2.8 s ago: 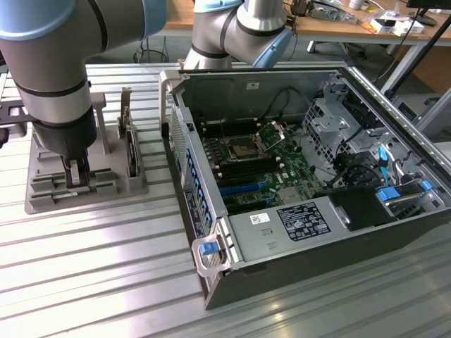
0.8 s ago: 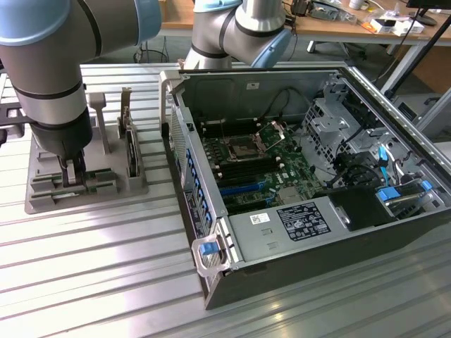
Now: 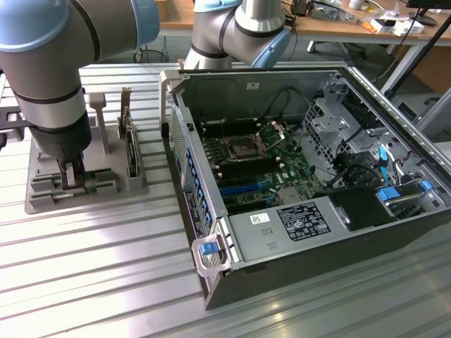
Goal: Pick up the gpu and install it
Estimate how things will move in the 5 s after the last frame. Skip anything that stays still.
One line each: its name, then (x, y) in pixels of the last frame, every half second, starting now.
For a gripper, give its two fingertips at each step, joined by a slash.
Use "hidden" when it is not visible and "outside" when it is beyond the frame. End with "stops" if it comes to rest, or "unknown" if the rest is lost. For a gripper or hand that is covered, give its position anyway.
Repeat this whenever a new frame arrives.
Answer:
gripper: (79, 181)/(80, 193) (78, 181)/(80, 193) (79, 186)/(79, 187) (79, 186)/(79, 187) (79, 186)/(79, 187) (79, 185)/(79, 186) (78, 184)/(78, 185) (78, 183)/(78, 184) (77, 181)/(77, 182) stops

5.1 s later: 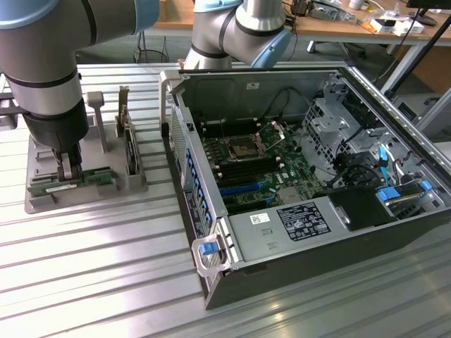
green RAM stick: (70, 183) (69, 182) (69, 180) (68, 178) (67, 177) (66, 175) (66, 174) (65, 173) (64, 171) (63, 170) (62, 168)
gripper: (76, 179)/(76, 180) (76, 178)/(76, 179) (75, 177)/(75, 178) (74, 174)/(74, 175) (73, 172)/(73, 173) (73, 170)/(73, 171) (72, 169)/(72, 170) (71, 166)/(71, 167) (71, 164)/(71, 166) stops

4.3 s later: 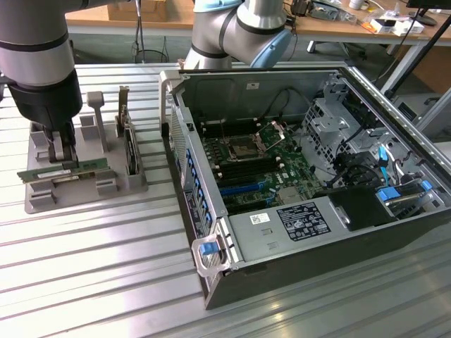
green RAM stick: (63, 170) (62, 169) (61, 167) (60, 165) (60, 164) (60, 163) (59, 162) (59, 160) (57, 158) (56, 156) (56, 155)
gripper: (70, 164)/(70, 165) (70, 163)/(70, 164) (69, 162)/(70, 163) (69, 161)/(69, 162) (68, 157)/(68, 158) (67, 156)/(67, 157) (67, 155)/(67, 156) (66, 153)/(66, 155) (66, 152)/(66, 153) (65, 149)/(65, 150) (64, 148)/(64, 149)

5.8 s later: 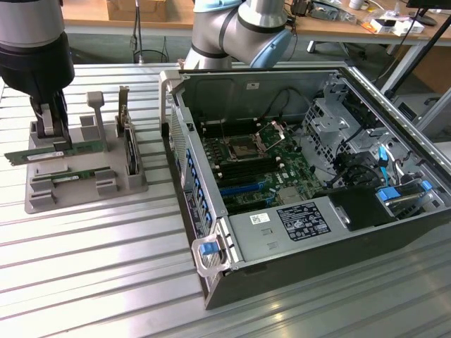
green RAM stick: (54, 153) (54, 151) (53, 150) (52, 149) (52, 147) (51, 146) (50, 144) (49, 142) (48, 140) (47, 138) (46, 136)
gripper: (63, 145)/(63, 146) (63, 144)/(63, 145) (62, 143)/(62, 144) (62, 142)/(62, 143) (61, 140)/(61, 141) (61, 139)/(61, 140) (60, 137)/(60, 138) (59, 134)/(59, 135) (58, 132)/(58, 133) (57, 130)/(57, 131) (56, 128)/(56, 129)

